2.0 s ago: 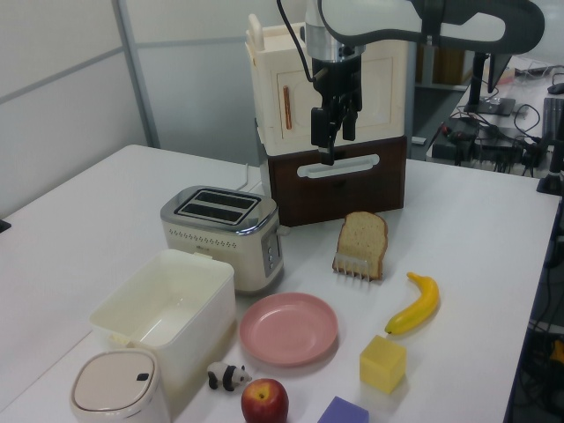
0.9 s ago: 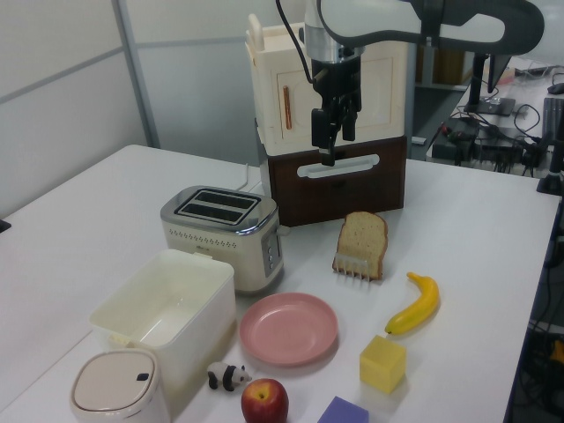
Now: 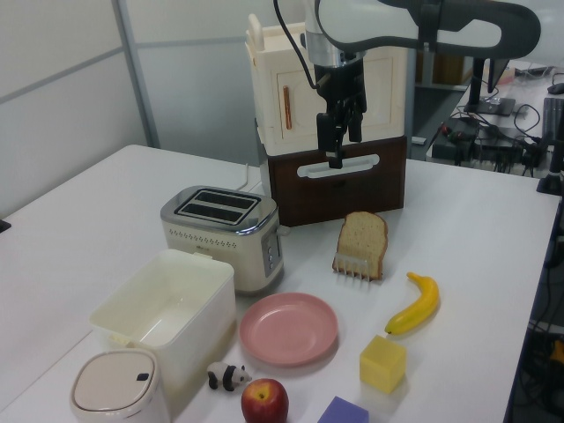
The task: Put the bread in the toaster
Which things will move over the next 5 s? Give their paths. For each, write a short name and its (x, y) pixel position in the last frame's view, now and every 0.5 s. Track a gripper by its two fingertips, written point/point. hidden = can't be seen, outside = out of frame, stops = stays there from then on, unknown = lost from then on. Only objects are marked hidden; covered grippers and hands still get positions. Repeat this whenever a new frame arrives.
gripper: (355, 142)/(336, 166) (354, 147)/(335, 172) (355, 146)/(336, 171) (368, 131)/(348, 154) (370, 140)/(350, 162) (384, 146)/(364, 167) (383, 162)/(364, 183) (381, 177)/(363, 199) (385, 201)/(368, 223) (387, 209)/(370, 231) (384, 218)/(375, 230)

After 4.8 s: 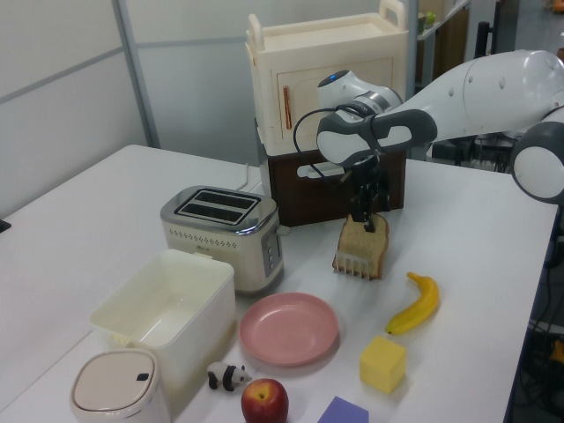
slice of bread: (362, 246) (361, 247) (357, 241) (339, 230) (321, 208) (315, 182) (300, 165) (263, 176) (249, 169) (236, 165) (223, 176)
gripper: (386, 210)/(371, 231) (379, 225)/(377, 228) (374, 222)/(372, 224) (352, 210)/(351, 212) (335, 177)/(333, 179) (333, 161)/(331, 164) (323, 140)/(322, 143) (283, 155)/(282, 158) (272, 148)/(271, 151) (260, 145)/(259, 148) (247, 156)/(245, 159)

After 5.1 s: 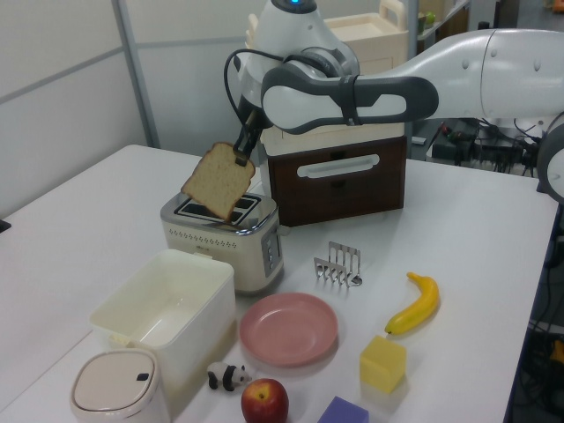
slice of bread: (219, 181) (215, 179) (219, 180) (220, 180) (220, 189) (219, 191) (219, 197) (216, 213) (215, 220) stops
gripper: (243, 160)/(241, 163) (239, 159)/(238, 162) (242, 160)/(240, 162) (244, 160)/(242, 163) (243, 169)/(242, 172) (242, 170)/(241, 172) (244, 167)/(239, 176) (249, 158)/(236, 179) (252, 142)/(233, 169) (282, 127)/(264, 154) (311, 134)/(293, 161)

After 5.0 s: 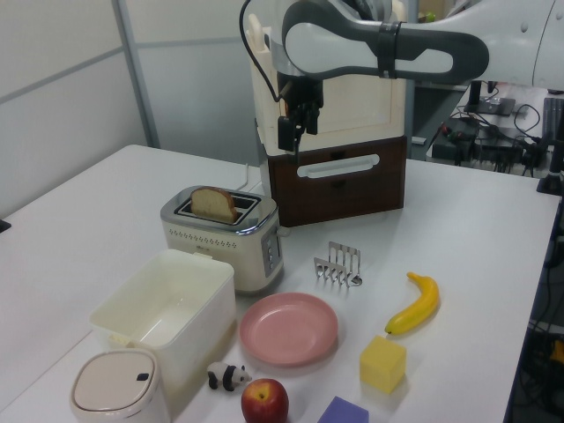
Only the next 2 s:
gripper: (312, 134)/(294, 161) (344, 130)/(326, 157) (357, 115)/(338, 141) (358, 131)/(334, 150) (346, 139)/(322, 158)

